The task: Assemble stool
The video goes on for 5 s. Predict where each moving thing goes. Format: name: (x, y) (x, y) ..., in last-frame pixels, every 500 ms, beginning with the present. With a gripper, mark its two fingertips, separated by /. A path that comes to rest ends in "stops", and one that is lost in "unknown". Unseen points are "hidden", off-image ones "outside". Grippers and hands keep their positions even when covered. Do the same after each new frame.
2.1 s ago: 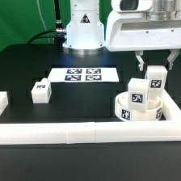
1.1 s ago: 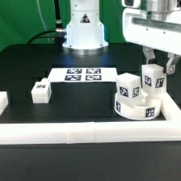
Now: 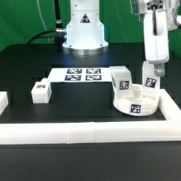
white tagged stool leg: (151, 79) (152, 79) (147, 80) (142, 80) stops
white tagged stool leg: (122, 83) (122, 80) (119, 82) (116, 83) stops
gripper: (161, 68)/(161, 74) (164, 69)/(162, 74) (167, 69)/(164, 75) (172, 53)/(171, 60) (164, 54)/(179, 59) (161, 55)/outside (154, 59)/outside (149, 61)/outside (144, 64)/(170, 58) (139, 69)/(161, 62) (131, 77)/(153, 70)

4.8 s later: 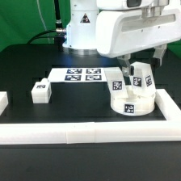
white tagged stool leg: (142, 80) (141, 80) (141, 80) (142, 80) (142, 80) (142, 80) (142, 80) (143, 80) (144, 80) (145, 80) (146, 81)
gripper: (131, 75)/(153, 67) (134, 76)/(154, 70) (149, 71)/(150, 71) (152, 69)/(152, 69) (143, 72)/(162, 66) (136, 77)/(158, 70) (139, 76)/(153, 73) (139, 76)/(152, 73) (137, 76)/(153, 74) (138, 75)/(154, 76) (140, 75)/(153, 78)

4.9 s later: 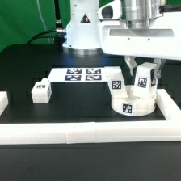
round white stool seat: (134, 101) (135, 100) (136, 101) (137, 102) (138, 104) stops
white tagged stool leg: (146, 81) (148, 81) (152, 82) (156, 82) (157, 83) stops
white tagged stool leg: (116, 83) (117, 83) (120, 84) (126, 88) (132, 91) stops
gripper: (139, 76)/(153, 78) (142, 75)/(153, 78) (148, 75)/(152, 79) (155, 74)/(154, 79) (158, 74)/(154, 80) (161, 58)/(161, 66) (155, 61)/(169, 67) (154, 62)/outside (152, 65)/outside (150, 68)/outside (151, 70)/(179, 65)

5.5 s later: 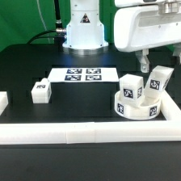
white tagged stool leg: (158, 84) (158, 84) (158, 84) (158, 84) (158, 84) (158, 84) (157, 84) (156, 84) (154, 84) (152, 84) (151, 84)
gripper: (150, 71)/(173, 65) (149, 71)/(171, 64) (153, 73)/(174, 65) (152, 77)/(165, 67) (152, 77)/(161, 69) (153, 76)/(160, 71) (151, 74)/(165, 72) (149, 73)/(165, 73) (149, 73)/(165, 75) (149, 71)/(162, 76) (150, 71)/(159, 76)

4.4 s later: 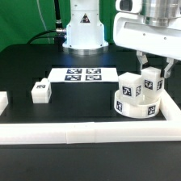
gripper: (149, 72)/(163, 76) (150, 71)/(159, 76) (151, 71)/(156, 77) (153, 72)/(149, 77) (155, 72)/(150, 77) (158, 61)/(153, 69) (152, 62)/(159, 68) (149, 61)/(173, 64) (141, 66)/(171, 65) (145, 67)/(178, 64) (145, 69)/(173, 65)

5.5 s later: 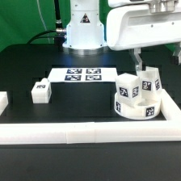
round white stool seat: (138, 104) (137, 104) (136, 104) (136, 104) (135, 104) (133, 104) (134, 103) (137, 102) stops
white tagged stool leg: (149, 84) (148, 84) (148, 84) (148, 85) (148, 85) (148, 85) (150, 84) (154, 84) (155, 84) (157, 85) (158, 86)
white tagged stool leg: (128, 90) (127, 90) (125, 90) (124, 90) (123, 90) (120, 90) (123, 88) (125, 87) stops
gripper: (145, 70)/(172, 65) (148, 72)/(173, 65) (143, 78)/(166, 71) (142, 80)/(165, 73) (144, 80)/(158, 76) (144, 79)/(157, 76) (144, 77)/(160, 77) (147, 76)/(163, 78) (148, 75)/(161, 79) (151, 76)/(158, 80) (155, 76)/(155, 80)

